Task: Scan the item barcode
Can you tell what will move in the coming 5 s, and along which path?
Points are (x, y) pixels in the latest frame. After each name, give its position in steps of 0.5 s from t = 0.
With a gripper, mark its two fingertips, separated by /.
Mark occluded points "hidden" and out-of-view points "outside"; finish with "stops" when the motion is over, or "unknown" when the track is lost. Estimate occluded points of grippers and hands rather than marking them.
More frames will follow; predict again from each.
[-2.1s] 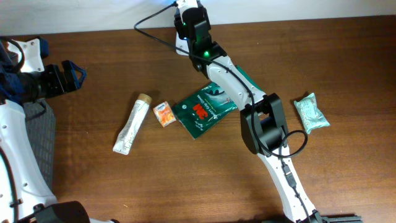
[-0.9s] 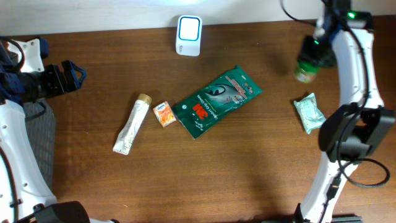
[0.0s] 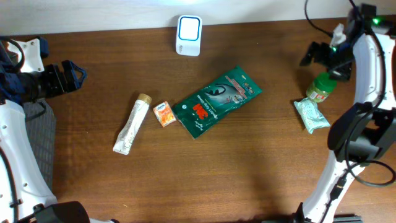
green 3M glove package: (217, 102) (217, 102) (217, 102) (225, 105) (235, 104) (235, 104) (228, 105) (229, 105) (232, 105) (241, 105) (231, 122)
small orange tissue pack: (165, 114) (165, 114) (165, 114) (176, 131) (196, 141) stops
robot's left gripper: (51, 84)/(83, 74) (51, 84)/(83, 74) (51, 84)/(83, 74) (51, 85)/(83, 74) (78, 79)/(97, 74) (198, 90)/(198, 90) (217, 103)/(217, 103) (216, 111)/(216, 111) (189, 90)/(189, 90) (144, 76)/(144, 76) (141, 77)/(141, 77)
robot's right gripper: (299, 63)/(324, 74) (235, 71)/(250, 74) (169, 88)/(176, 88) (182, 123)/(192, 122) (222, 95)/(239, 96) (247, 97)/(257, 100) (240, 105)/(246, 107) (220, 108)/(222, 108) (234, 104)/(234, 104) (244, 114)/(244, 114) (203, 138)/(218, 129)

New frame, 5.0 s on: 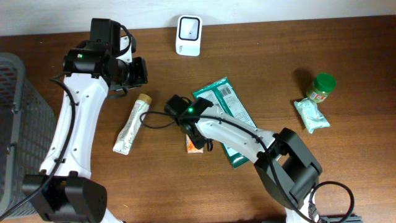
green 3M glove package: (231, 122) (231, 122) (231, 122) (226, 126) (219, 133) (213, 140) (209, 145) (210, 130) (207, 123) stops
small orange tissue pack: (195, 141) (195, 141) (195, 141) (195, 141) (190, 149) (184, 158) (181, 164) stops
robot's left gripper: (141, 77)/(141, 77) (176, 89)/(176, 89) (165, 92)/(165, 92) (140, 75)/(140, 75) (136, 78)/(136, 78) (117, 79)/(117, 79) (114, 81)/(114, 81) stops
robot's right gripper: (203, 138)/(218, 129) (240, 99)/(256, 98) (248, 98)/(255, 99) (226, 100)/(231, 101) (216, 118)/(222, 118) (213, 152)/(216, 151) (221, 184)/(224, 183) (233, 143)/(239, 144) (229, 108)/(238, 110) (213, 91)/(222, 94) (232, 132)/(232, 132)

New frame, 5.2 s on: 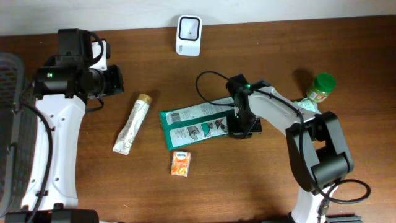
green 3M glove package: (207, 123) (195, 110) (196, 110) (197, 110) (216, 113) (243, 116) (238, 117) (226, 119) (219, 120) stops
robot's left gripper: (113, 82)/(114, 82) (114, 82)/(114, 82) (114, 83)/(114, 83) (114, 85)/(114, 85) (114, 85)/(115, 85) (152, 87)/(152, 87) (197, 106)/(197, 106) (196, 105)/(196, 105) (197, 110)/(197, 110) stops
robot's right gripper: (238, 137)/(238, 137) (234, 94)/(234, 94) (192, 83)/(201, 86) (163, 97)/(171, 100) (186, 115)/(195, 117) (222, 100)/(232, 101) (263, 114)/(268, 116) (228, 116)/(234, 117) (238, 115)/(244, 118) (221, 121)/(228, 123) (217, 121)/(217, 121)

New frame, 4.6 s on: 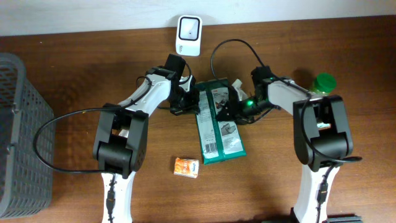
green 3M glove package: (219, 121) (219, 116) (229, 89) (243, 58) (207, 24) (189, 22) (173, 19) (162, 6) hidden (282, 99) (299, 127)
robot's left gripper: (199, 111)/(199, 111) (196, 111)/(196, 111) (150, 67)/(153, 66) (93, 79)/(124, 71) (70, 81)/(107, 72) stops
robot's right gripper: (217, 120)/(223, 122) (216, 120)/(216, 120) (232, 86)/(232, 86) (250, 67)/(250, 67) (210, 17)/(210, 17) (190, 18)/(190, 18) (176, 22)/(176, 22) (176, 23)/(176, 22) (226, 32)/(226, 32) (286, 109)/(286, 109) (294, 99)/(317, 103)

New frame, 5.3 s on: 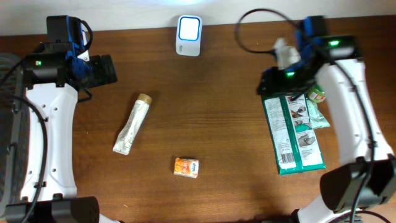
small orange tissue pack: (186, 167) (186, 167) (186, 167) (183, 159) (182, 155) (182, 153) (186, 150) (199, 141) (201, 139) (202, 138) (202, 129)
robot's right gripper: (257, 92)/(271, 91) (187, 148)/(187, 148) (176, 184)/(177, 184) (192, 167)/(193, 167) (190, 132)/(201, 133) (174, 147)/(174, 147) (175, 154)/(175, 154) (195, 128)/(198, 127) (197, 146)/(209, 146) (202, 155)/(211, 155) (211, 133)/(217, 134)

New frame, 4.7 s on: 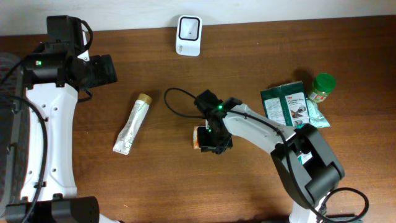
small orange tissue pack: (202, 138) (202, 123) (202, 123) (203, 124) (207, 112) (214, 92) (221, 72) (199, 95) hidden hidden hidden
robot's right gripper: (203, 150)/(209, 150) (208, 121)/(216, 123) (207, 122)/(215, 124) (205, 128)/(211, 130) (201, 114)/(201, 114) (212, 90)/(212, 90) (227, 80)/(227, 80) (209, 85)/(209, 85) (197, 22)/(198, 22) (192, 29)/(192, 29) (193, 26)/(193, 25)

